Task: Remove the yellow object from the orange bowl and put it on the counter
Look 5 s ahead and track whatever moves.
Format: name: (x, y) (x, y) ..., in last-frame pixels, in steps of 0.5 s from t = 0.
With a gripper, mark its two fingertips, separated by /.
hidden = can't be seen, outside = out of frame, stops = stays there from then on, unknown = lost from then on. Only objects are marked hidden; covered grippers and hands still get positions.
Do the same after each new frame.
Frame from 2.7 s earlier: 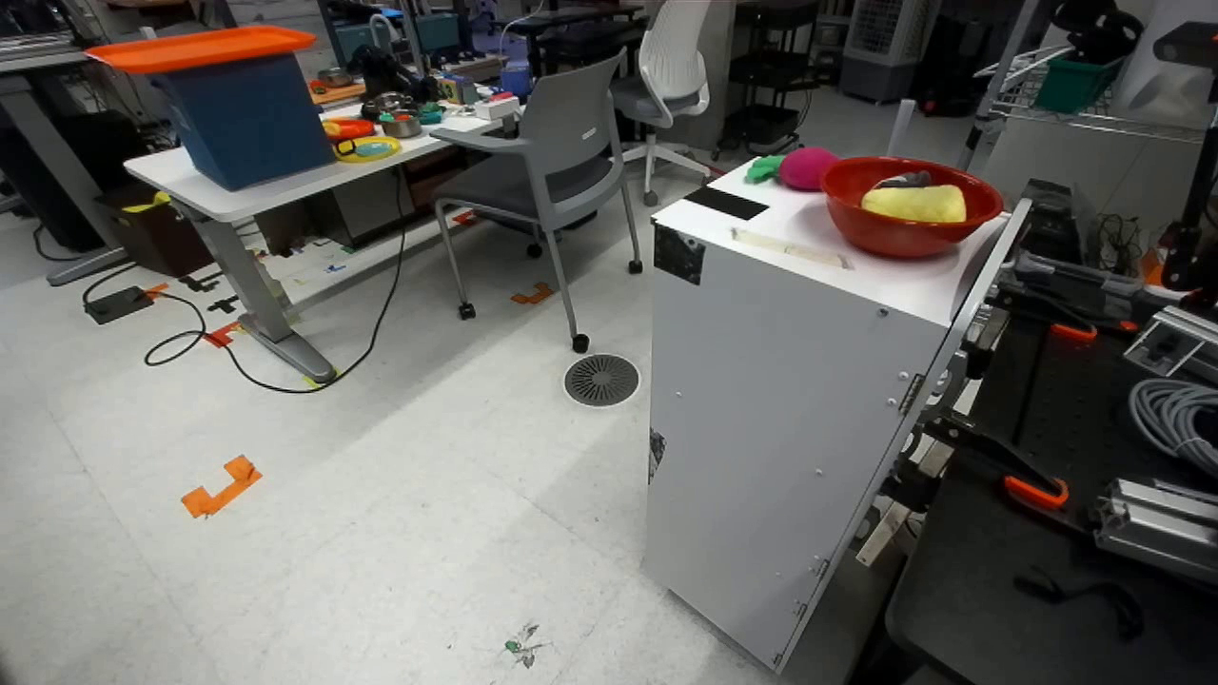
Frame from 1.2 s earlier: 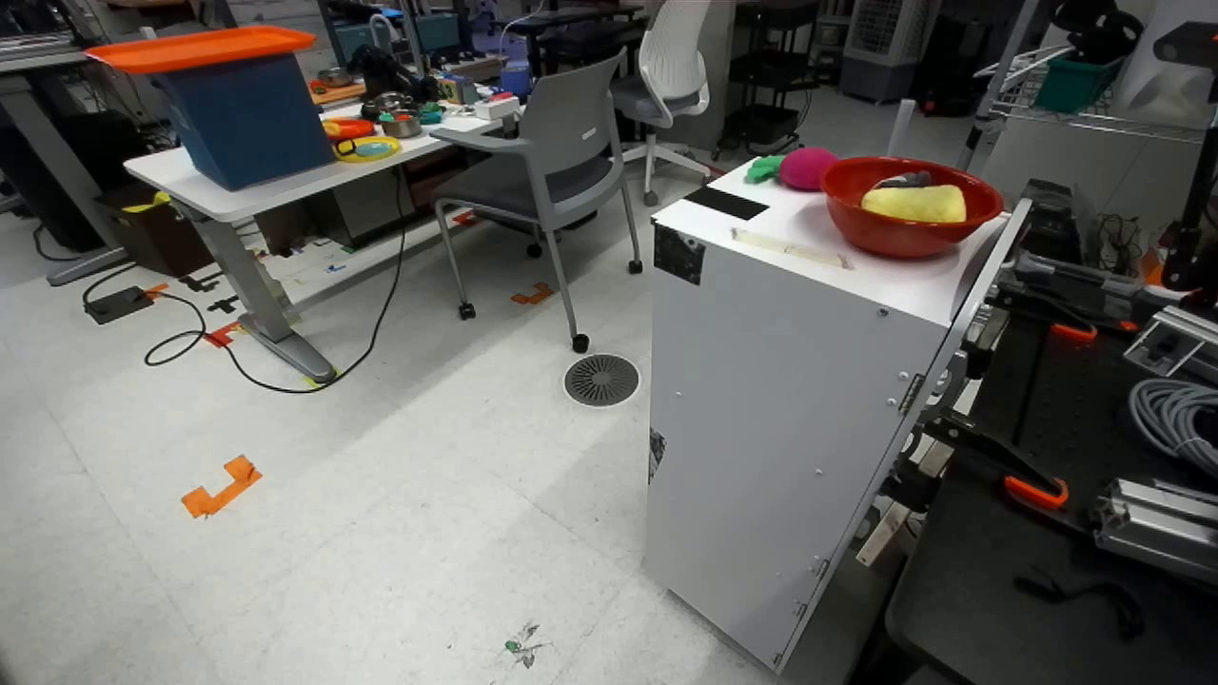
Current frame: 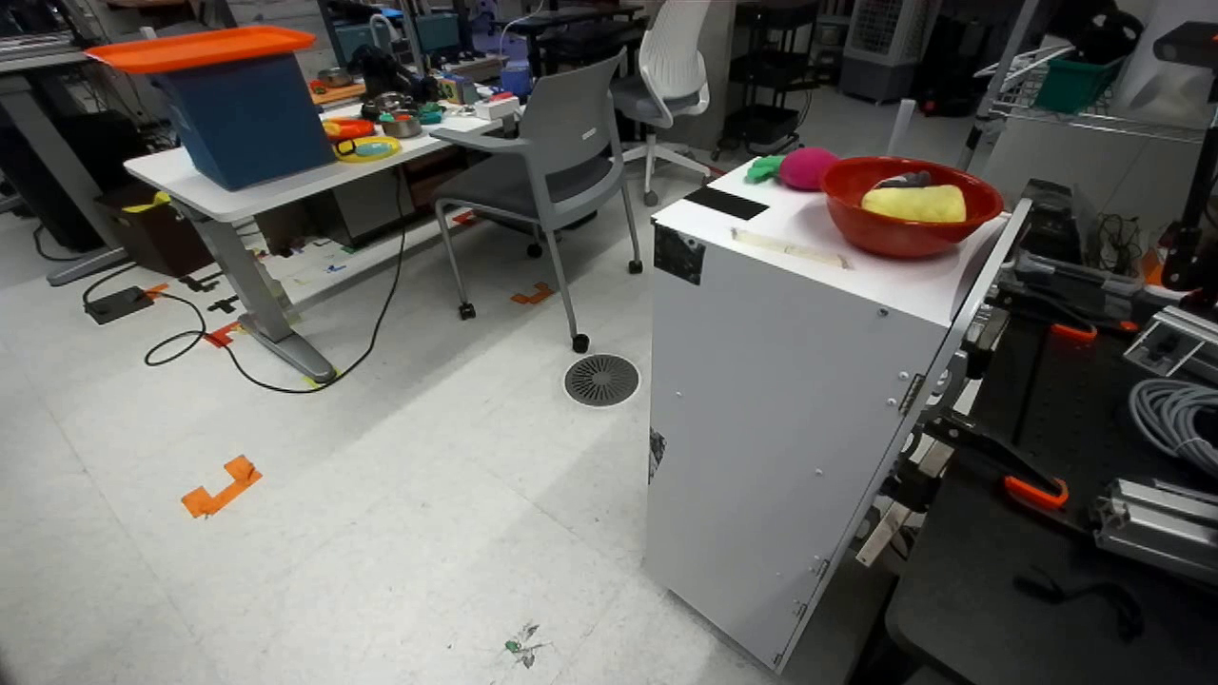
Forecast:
black robot gripper: (1030, 42)/(1062, 30) (1024, 49)/(1056, 38) outside (1005, 99)/(1034, 74) (954, 37)/(989, 22) (921, 44)/(957, 30) (918, 81)/(950, 64) (920, 122)/(949, 102) (923, 164)/(948, 139) (934, 164)/(961, 143) (940, 166)/(966, 145)

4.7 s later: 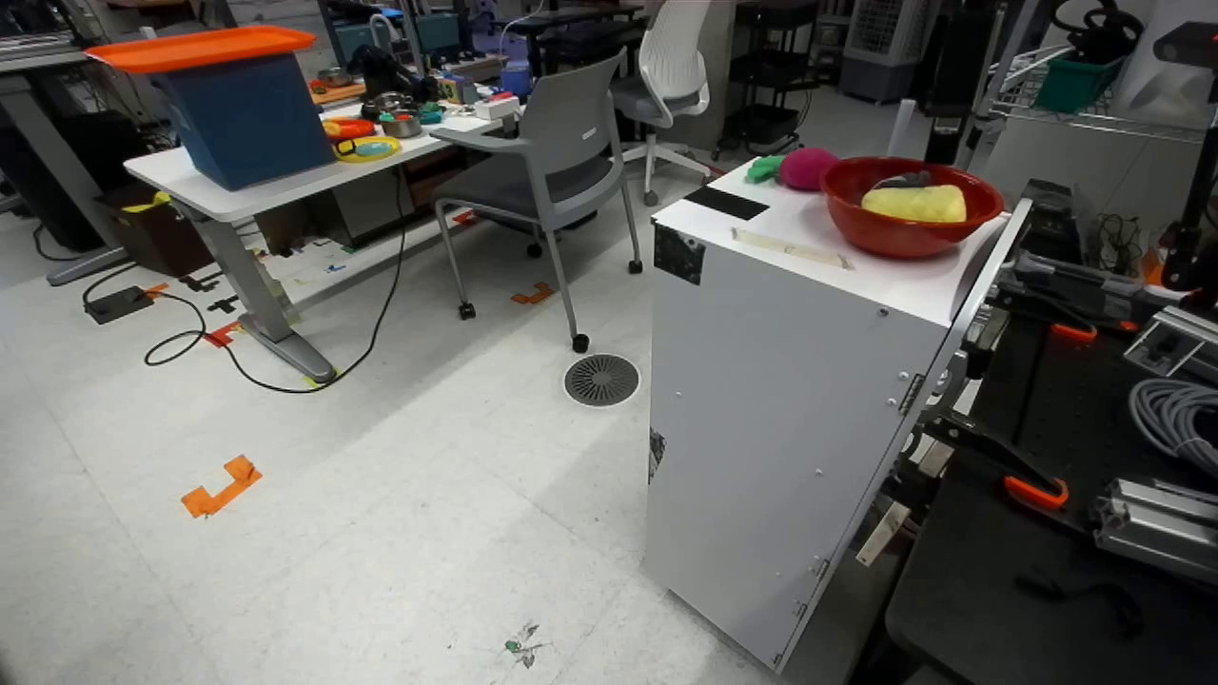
black robot gripper: (938, 164)/(965, 145) (941, 167)/(966, 146) (931, 171)/(955, 146) (910, 178)/(934, 149) (901, 194)/(925, 164) (891, 210)/(917, 178) (893, 215)/(918, 184) (904, 211)/(926, 182) (914, 207)/(934, 181) (929, 196)/(951, 170) (937, 194)/(960, 166)

